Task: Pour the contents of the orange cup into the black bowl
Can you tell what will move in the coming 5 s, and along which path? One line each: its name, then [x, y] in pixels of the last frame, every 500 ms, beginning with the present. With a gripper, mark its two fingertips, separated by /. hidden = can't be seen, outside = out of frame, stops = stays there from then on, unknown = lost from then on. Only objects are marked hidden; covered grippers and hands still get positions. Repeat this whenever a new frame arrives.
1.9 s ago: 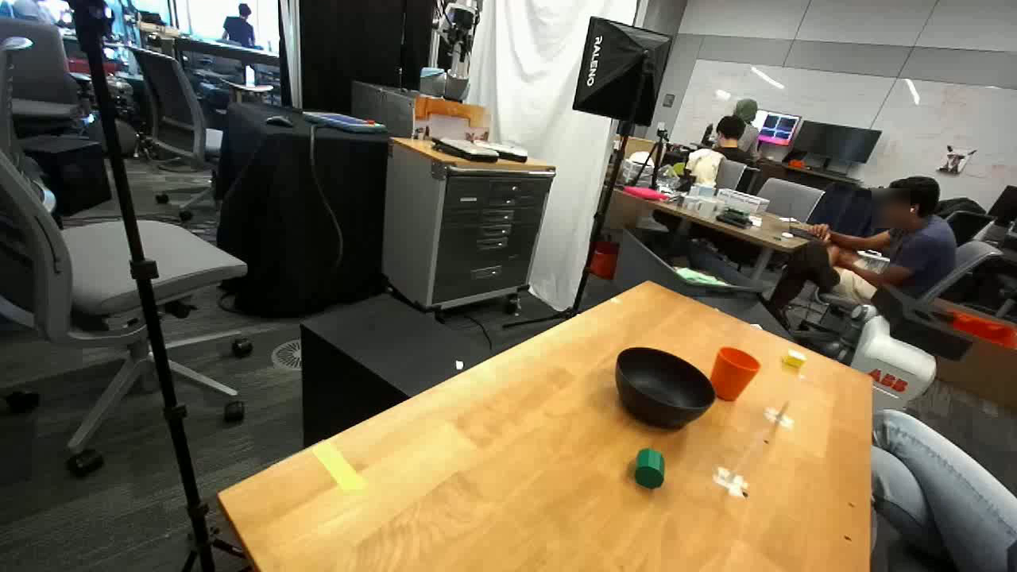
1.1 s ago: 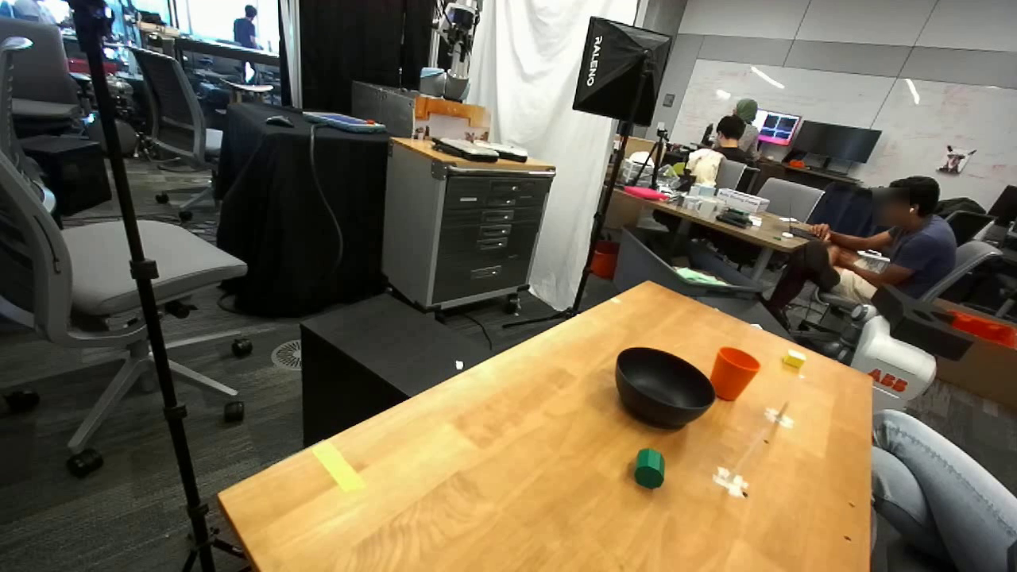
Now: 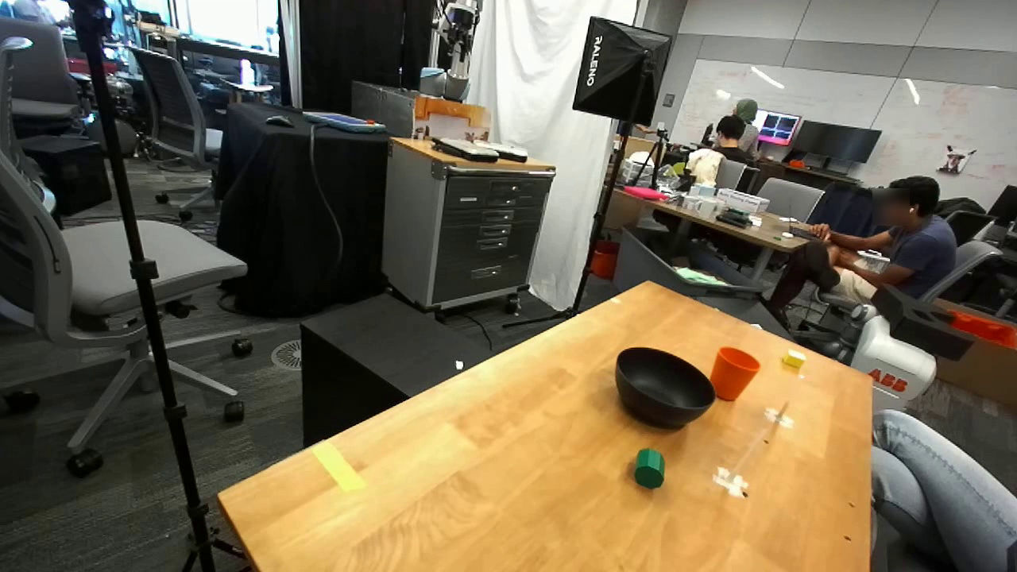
gripper: outside outside outside [1015, 156]/[1012, 134] [958, 179]/[938, 156] [935, 201]/[908, 179] [913, 237]/[880, 220] [878, 259]/[843, 245] [849, 281]/[812, 270] [825, 288]/[788, 278] [812, 282]/[776, 273]

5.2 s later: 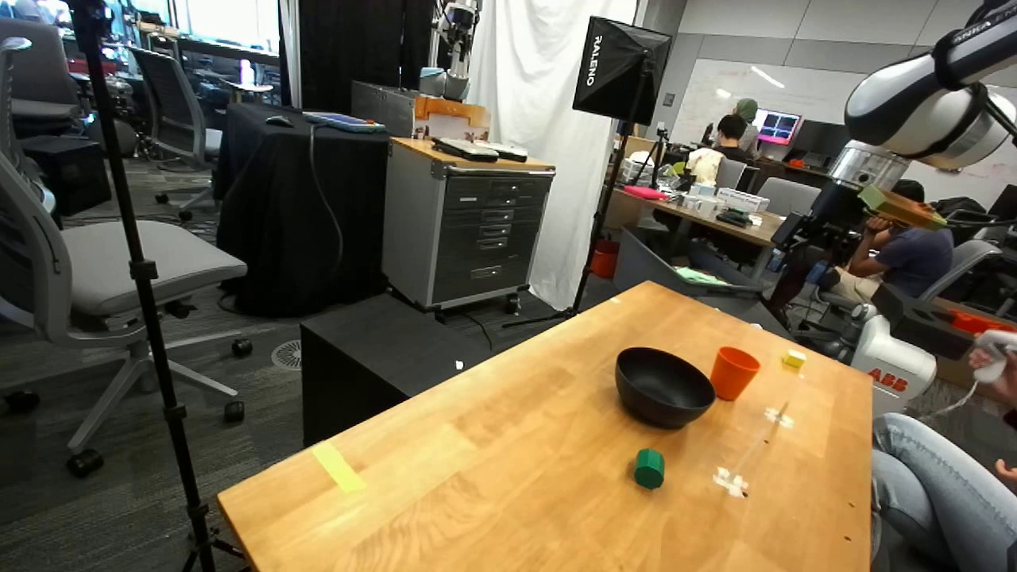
orange cup: [733, 373] [733, 373] [733, 373] [733, 373] [733, 373] [733, 373] [733, 373] [733, 373] [731, 373] [725, 368] [710, 356]
gripper: [811, 282]/[775, 273] [811, 284]/[776, 274] [818, 292]/[780, 283] [805, 341]/[767, 335] [796, 358]/[756, 352] [790, 362]/[750, 356] [780, 375]/[742, 369] [761, 376]/[747, 374] [750, 373]/[748, 372] [743, 367]/[741, 367] [729, 357]/[727, 357]

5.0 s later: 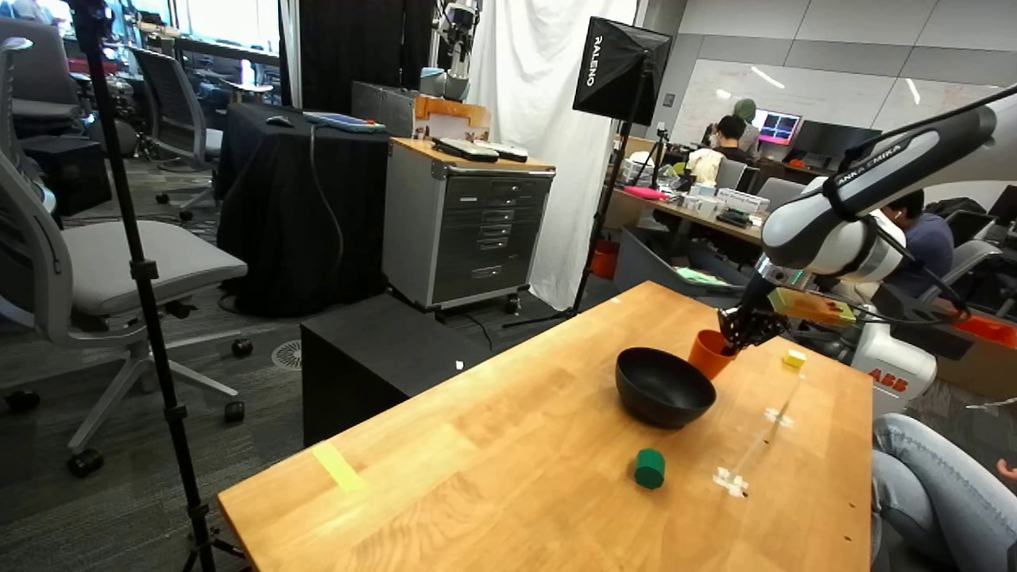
orange cup: [710, 356] [705, 342] [699, 327] [690, 329] [681, 330] [685, 329] [690, 333] [689, 340] [686, 336] [683, 332] [680, 330]
gripper: [729, 357]/[727, 357] [726, 348]/[723, 347] [719, 333]/[716, 332] [700, 338]/[697, 337] [696, 339]/[694, 338] [702, 339]/[699, 338] [704, 342]/[702, 341] [703, 348]/[700, 347] [701, 342]/[699, 341] [693, 325]/[690, 324] [693, 337]/[690, 337]

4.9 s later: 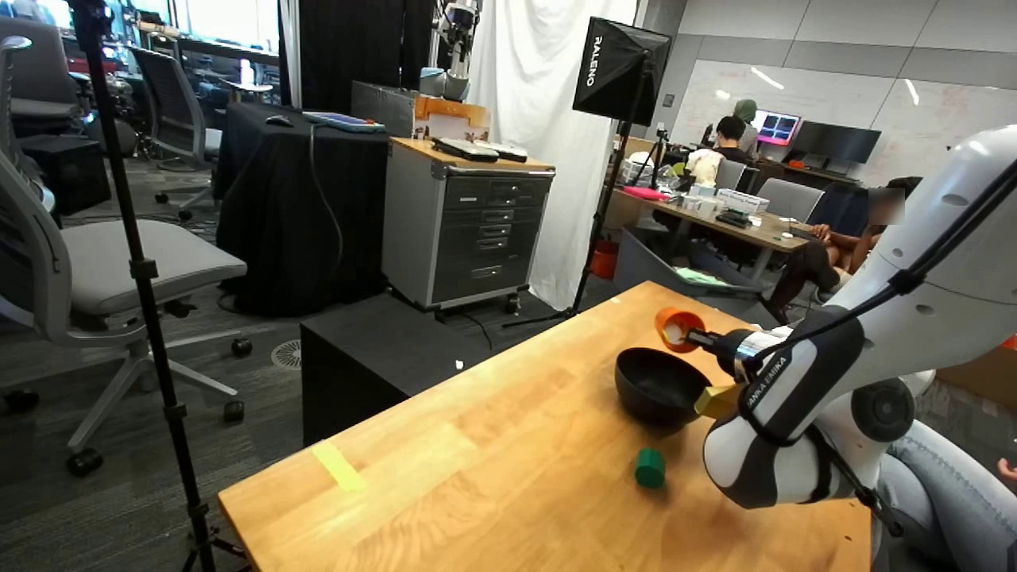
orange cup: [680, 329] [680, 334] [680, 339] [680, 342] [682, 338] [684, 336] [686, 331] [691, 326] [702, 323] [711, 321] [714, 317]
yellow and white pieces: [674, 332] [674, 338] [675, 343] [675, 347] [675, 345] [677, 345] [681, 343] [687, 340] [696, 337] [704, 335] [707, 332]
gripper: [692, 336]/[690, 335] [695, 341]/[692, 340] [694, 350]/[692, 350] [693, 348]/[690, 348] [693, 344]/[690, 343] [695, 344]/[693, 343] [697, 340]/[695, 339] [702, 337]/[700, 336] [714, 333]/[712, 332] [720, 332]/[718, 330] [726, 330]/[724, 329]

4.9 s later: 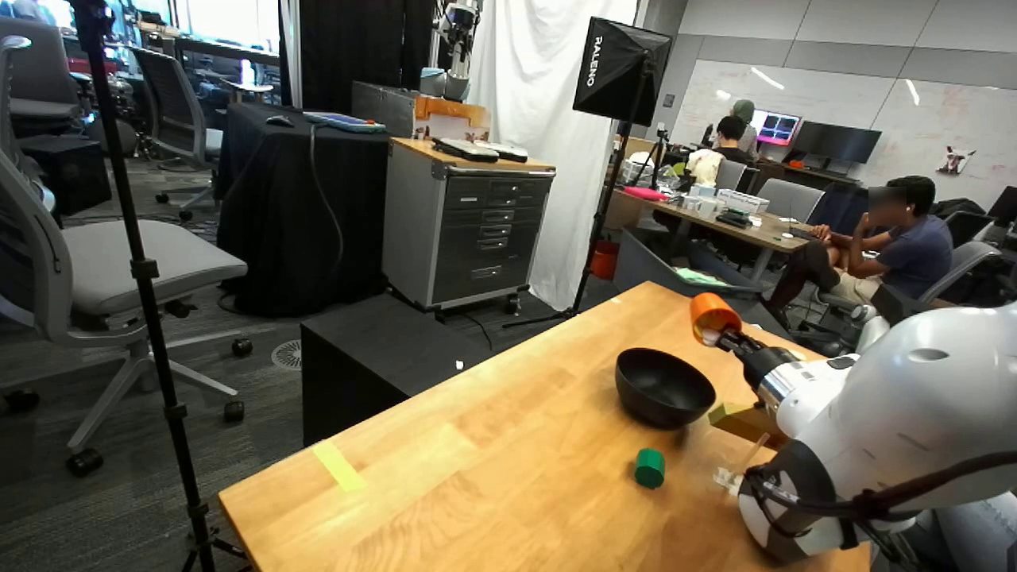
orange cup: [715, 319] [705, 305] [694, 299] [691, 294] [690, 293] [690, 294] [692, 293] [696, 288] [699, 289] [698, 318] [697, 331]
yellow and white pieces: [709, 334] [699, 319] [690, 313] [686, 309] [677, 326] [658, 386] stops
gripper: [726, 330]/[723, 329] [717, 314]/[715, 313] [708, 308]/[706, 307] [705, 302]/[702, 302] [703, 302]/[700, 301] [704, 303]/[701, 302] [706, 301]/[704, 301] [710, 295]/[707, 295] [713, 293]/[710, 293] [707, 330]/[704, 329] [709, 340]/[706, 339]

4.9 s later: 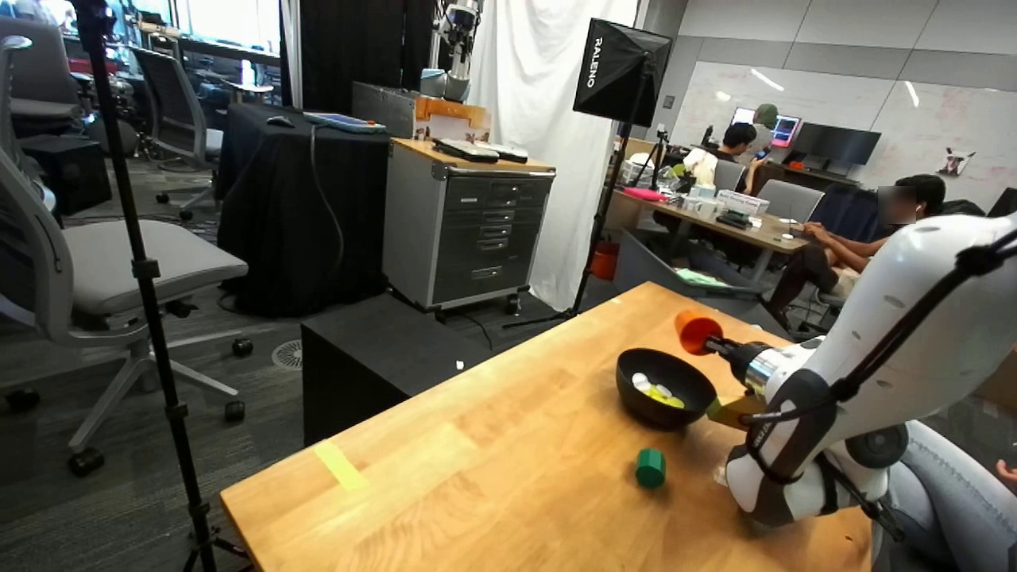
orange cup: [698, 332] [696, 321] [714, 299] [726, 330] [749, 363] [792, 393] [803, 399] [769, 395] [744, 392] stops
gripper: [710, 339]/[707, 338] [708, 331]/[706, 330] [725, 312]/[723, 310] [738, 332]/[735, 331] [767, 368]/[765, 367] [818, 392]/[816, 392] [824, 399]/[822, 399] [773, 395]/[771, 395] [766, 396]/[758, 394] [775, 404]/[744, 396] [793, 396]/[757, 386]

